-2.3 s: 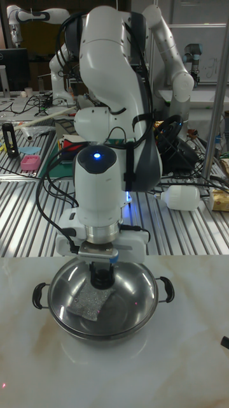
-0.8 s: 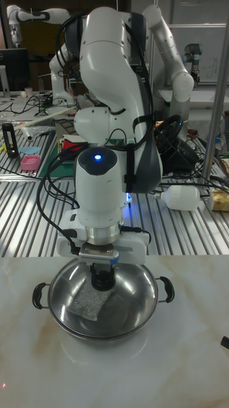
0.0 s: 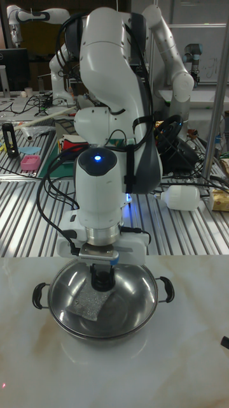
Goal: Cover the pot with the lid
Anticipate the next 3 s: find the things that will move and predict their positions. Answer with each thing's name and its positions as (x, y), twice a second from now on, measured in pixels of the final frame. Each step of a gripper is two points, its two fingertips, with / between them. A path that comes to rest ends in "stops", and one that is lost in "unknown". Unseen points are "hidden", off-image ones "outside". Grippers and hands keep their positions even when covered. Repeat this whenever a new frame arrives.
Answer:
robot gripper: (94, 281)/(112, 282) (94, 281)/(112, 282) (93, 281)/(112, 282) (92, 281)/(113, 283) (88, 280)/(117, 285) (85, 280)/(120, 285) (85, 278)/(121, 284)

